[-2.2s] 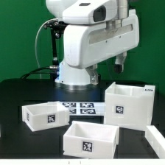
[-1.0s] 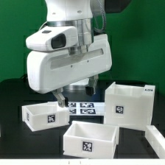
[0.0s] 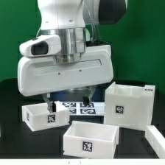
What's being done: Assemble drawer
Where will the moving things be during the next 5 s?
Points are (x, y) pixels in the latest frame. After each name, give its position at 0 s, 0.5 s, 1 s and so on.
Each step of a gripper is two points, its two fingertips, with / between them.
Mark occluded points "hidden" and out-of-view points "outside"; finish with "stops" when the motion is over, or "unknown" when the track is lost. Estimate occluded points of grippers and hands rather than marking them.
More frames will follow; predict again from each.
small white drawer tray: (91, 139) (91, 139) (91, 139) (92, 137) (85, 135) (43, 137) stops
gripper: (55, 111)/(83, 105) (60, 125)/(89, 121) (53, 138)/(81, 134) (62, 137)/(73, 135) (57, 136)/(58, 136) (20, 139)/(22, 139) (14, 140)/(22, 138) (8, 122)/(37, 117) (26, 103)/(57, 98) (31, 99)/(62, 96) (54, 86)/(85, 85)

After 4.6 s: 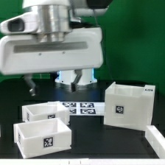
large white drawer housing: (129, 106) (129, 106) (129, 106) (129, 106) (129, 106) (129, 106) (129, 106) (129, 106) (129, 106) (131, 102) (131, 99)
gripper: (38, 94)/(70, 91) (54, 86)/(85, 85) (68, 81)/(92, 83) (93, 76)/(109, 80) (111, 74)/(114, 81) (122, 75)/(122, 84) (132, 81)/(129, 92) (132, 83)/(129, 95) (136, 97)/(133, 111) (136, 101)/(135, 106) (135, 103)/(135, 104)

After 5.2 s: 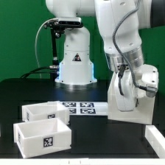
large white drawer housing: (131, 99) (131, 96) (131, 93) (127, 92) (125, 91) (139, 81) (144, 86) (147, 91) (148, 97) (146, 99) (147, 102)
gripper: (135, 103)/(135, 104) (143, 96)/(143, 97) (150, 84)/(151, 84) (135, 85)/(135, 85) (135, 79)/(136, 79) (141, 75)/(142, 75) (146, 85)/(147, 85) (149, 90)/(149, 91) (148, 99)/(149, 100) (146, 104)/(146, 104) (142, 101)/(148, 108)

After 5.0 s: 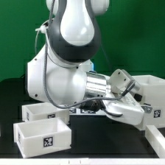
gripper: (142, 101)/(148, 108) (136, 100)/(145, 111) (117, 97)/(125, 106) (121, 65)/(132, 70) (128, 62)/(141, 64) (129, 62)/(150, 63) (140, 65)/(163, 66) (134, 74)/(160, 74) (132, 75)/(159, 75) (128, 81)/(153, 79) (117, 91)/(141, 88)

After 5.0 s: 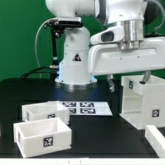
large white drawer housing: (146, 101) (143, 101) (138, 100) (128, 96) (125, 96) (121, 101) (129, 108) (132, 115) (139, 128) (139, 129) (139, 131)
gripper: (117, 91)/(141, 88) (121, 91)/(135, 90) (122, 88)/(124, 88) (113, 85)/(114, 85) (109, 83)/(110, 83) (92, 87)/(93, 87) (107, 95)/(108, 95) (109, 100)/(111, 99) (115, 112)/(117, 112) (115, 114)/(117, 114) (115, 116)/(117, 116)

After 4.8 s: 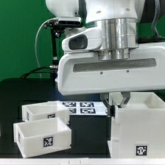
small white drawer tray: (43, 137) (43, 137) (43, 137) (43, 137) (43, 137) (43, 137) (43, 137) (43, 137) (42, 136) (43, 136) (42, 128)
gripper: (114, 116)/(116, 116) (110, 116)/(122, 116) (85, 94)/(119, 91) (60, 92)/(93, 88) (53, 100)/(84, 97) (52, 115)/(81, 112) (40, 126)/(67, 123) (46, 130)/(72, 127) (57, 129)/(62, 128) (58, 129)/(60, 128) (58, 120)/(59, 120)

